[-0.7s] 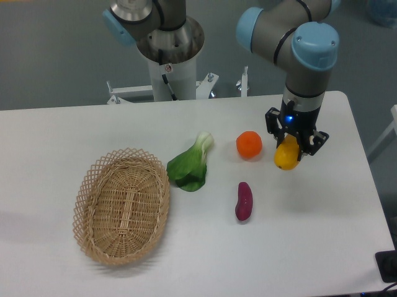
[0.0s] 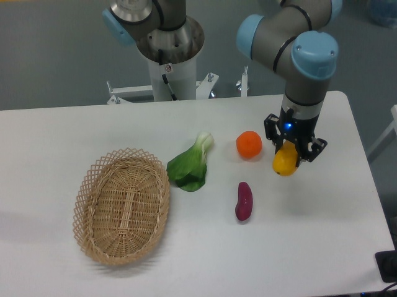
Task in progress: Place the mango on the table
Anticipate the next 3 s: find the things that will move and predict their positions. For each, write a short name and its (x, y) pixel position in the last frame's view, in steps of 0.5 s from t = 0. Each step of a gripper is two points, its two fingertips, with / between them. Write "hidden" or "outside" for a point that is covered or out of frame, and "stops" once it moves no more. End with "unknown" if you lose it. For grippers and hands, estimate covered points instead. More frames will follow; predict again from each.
yellow mango: (287, 152) (285, 178) (285, 218) (283, 233) (282, 239) stops
gripper: (295, 163)/(280, 154) (292, 185)/(276, 178) (293, 229)/(276, 223) (292, 243)/(276, 237) (294, 245)/(268, 235) (304, 244)/(269, 231) (313, 216)/(278, 200)

